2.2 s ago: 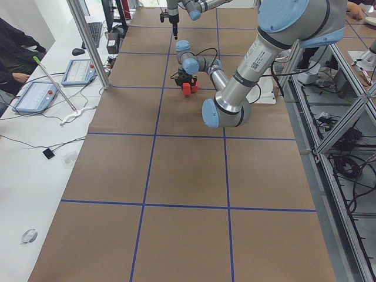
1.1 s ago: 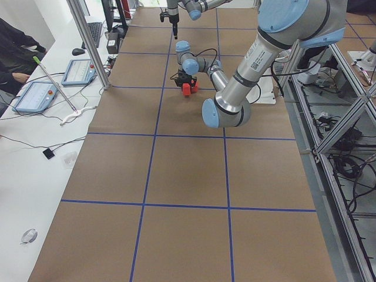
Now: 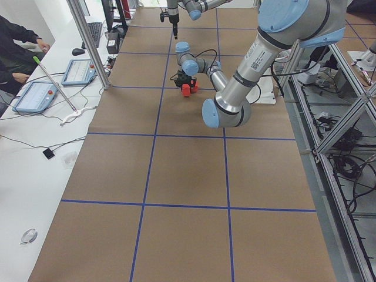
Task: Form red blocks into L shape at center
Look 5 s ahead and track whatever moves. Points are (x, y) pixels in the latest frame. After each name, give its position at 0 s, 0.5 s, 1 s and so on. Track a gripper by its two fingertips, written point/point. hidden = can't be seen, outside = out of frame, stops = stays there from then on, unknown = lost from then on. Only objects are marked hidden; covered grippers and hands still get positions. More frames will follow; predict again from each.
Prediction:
robot's left gripper: (190, 92)/(182, 91) (190, 91)/(182, 91) (190, 91)/(182, 91) (189, 92)/(182, 92) (192, 90)/(179, 90) (192, 88)/(180, 88) (198, 89)/(186, 87) (197, 109)/(187, 100) (173, 133)/(170, 121) (147, 171)/(149, 155) (138, 180)/(141, 161)
robot's right gripper: (177, 40)/(177, 34) (177, 40)/(177, 34) (177, 40)/(177, 34) (177, 40)/(177, 34) (177, 40)/(177, 34) (177, 40)/(177, 34) (177, 40)/(177, 34) (175, 38)/(176, 32) (171, 29)/(172, 23) (172, 19)/(173, 14) (175, 17)/(176, 13)

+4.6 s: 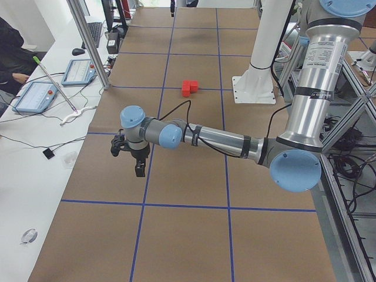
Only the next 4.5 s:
robot's left gripper: (144, 175)/(147, 158) (139, 180)/(142, 161) (147, 179)/(151, 160) (152, 178)/(153, 159) (155, 181)/(154, 161) (155, 180)/(154, 161) (155, 178)/(154, 159) (155, 178)/(154, 159) (156, 179)/(155, 159) (156, 182)/(155, 163)

